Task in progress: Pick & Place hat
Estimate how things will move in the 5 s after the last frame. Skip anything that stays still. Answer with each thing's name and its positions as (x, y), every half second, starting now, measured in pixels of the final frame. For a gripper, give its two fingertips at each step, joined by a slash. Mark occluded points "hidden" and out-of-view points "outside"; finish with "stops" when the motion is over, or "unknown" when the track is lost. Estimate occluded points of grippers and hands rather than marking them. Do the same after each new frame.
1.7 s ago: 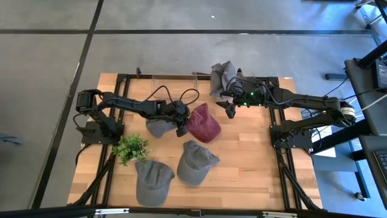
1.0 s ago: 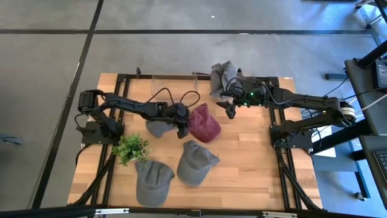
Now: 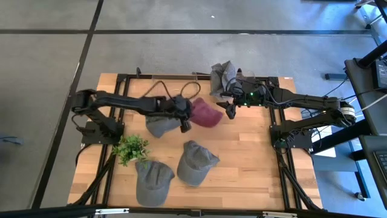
maroon cap: (204, 113) (180, 89) (167, 76) (167, 77) (167, 79) (166, 83) stops
robot's left gripper: (194, 114)/(194, 114) (167, 84)/(167, 84) (153, 74)/(153, 74) (156, 82)/(157, 83) (159, 86)/(160, 86) (157, 89)/(159, 93) (158, 87)/(162, 92) (157, 110)/(159, 115) (150, 119)/(152, 123) (148, 120)/(150, 124) (153, 124)/(154, 127)
robot's right gripper: (217, 103)/(221, 95) (218, 97)/(224, 88) stops

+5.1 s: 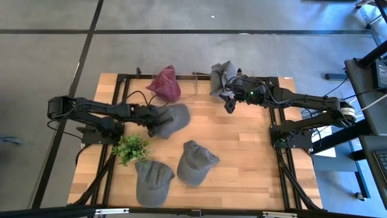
gray cap: (169, 120) (177, 118) (184, 116) (191, 114) (192, 117) (196, 115) (197, 113) (201, 108) (221, 90) (237, 81) (237, 77)
robot's left gripper: (155, 124)/(156, 126) (162, 122)/(163, 123) (180, 112)/(180, 113) (185, 106)/(185, 107) (192, 110)/(192, 111) (195, 106)/(195, 107) (196, 106)/(196, 107) (193, 102)/(193, 106) (178, 89)/(179, 95) (181, 92)/(183, 97) (183, 94)/(185, 99)
robot's right gripper: (219, 95)/(225, 87) (219, 95)/(225, 87) (214, 92)/(219, 83) (207, 102)/(208, 92) (198, 111)/(199, 101) (198, 111)/(199, 102) (198, 109)/(198, 107) (199, 107)/(199, 106) (230, 81)/(230, 80) (245, 73)/(245, 73) (241, 72)/(241, 72)

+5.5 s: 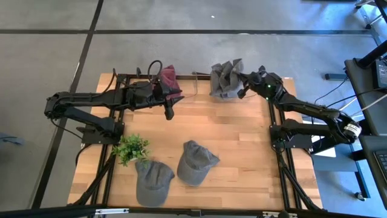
gray cap: (197, 163) (197, 163) (197, 163) (197, 163) (197, 163) (197, 163) (197, 163) (197, 163) (197, 162) (197, 158) (201, 125)
robot's left gripper: (182, 91)/(184, 97) (182, 91)/(184, 96) (181, 92)/(183, 97) (178, 114)/(178, 119) (190, 131)/(189, 135) (197, 139)/(195, 143) (201, 145)/(198, 152) (199, 145)/(197, 153) (199, 143)/(198, 148) (199, 143)/(199, 143) (203, 114)/(203, 114)
robot's right gripper: (238, 74)/(238, 73) (234, 78)/(235, 77) (230, 73)/(235, 68) (219, 75)/(224, 68) (212, 106)/(212, 97) (215, 108)/(217, 100) (216, 109)/(219, 101) (216, 111)/(219, 104) (217, 112)/(220, 105) (216, 112)/(220, 106) (214, 117)/(217, 115)

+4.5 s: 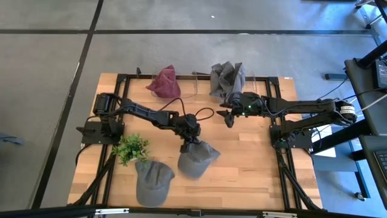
gray cap: (197, 158) (201, 125) (204, 115) (206, 118) (207, 115) (209, 114) (219, 98) (230, 85) (241, 89) (242, 82) (240, 77)
robot's left gripper: (199, 143)/(199, 143) (203, 114)/(203, 114) (206, 116)/(206, 116) (205, 114)/(205, 114) (206, 114)/(206, 114) (205, 111)/(205, 111) (200, 98)/(200, 98) (184, 91)/(184, 91) (183, 91)/(184, 91) (186, 94)/(186, 95) (185, 94)/(185, 95)
robot's right gripper: (216, 112)/(220, 106) (214, 117)/(217, 115) (214, 109)/(217, 105) (214, 114)/(216, 110) (215, 117)/(215, 115) (215, 112)/(215, 112) (224, 94)/(224, 94) (238, 77)/(239, 77) (252, 78)/(252, 78) (245, 67)/(245, 67) (248, 56)/(248, 55)

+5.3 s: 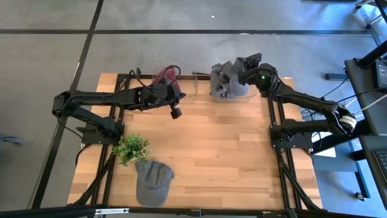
gray cap: (240, 78) (240, 78) (239, 78) (239, 79) (239, 81) (239, 79) (238, 79) (235, 81) (232, 83) stops
robot's right gripper: (246, 59)/(246, 58) (247, 60)/(247, 59) (247, 62)/(247, 58) (244, 71)/(244, 65) (244, 70)/(244, 62) (244, 70)/(245, 63) (245, 65)/(250, 58) (241, 75)/(248, 72) (236, 78)/(242, 79) (238, 69)/(245, 69) (242, 71)/(250, 71)

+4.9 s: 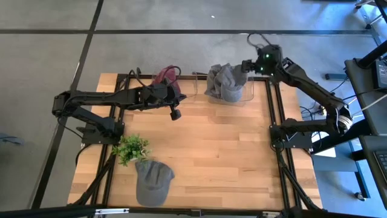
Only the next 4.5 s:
robot's right gripper: (242, 63)/(249, 63) (239, 88)/(246, 90) (237, 84)/(243, 86) (237, 84)/(243, 85) (241, 83)/(241, 83) (244, 80)/(244, 80) (244, 82)/(244, 82) (244, 87)/(244, 87) (241, 89)/(241, 89) (238, 87)/(238, 87)

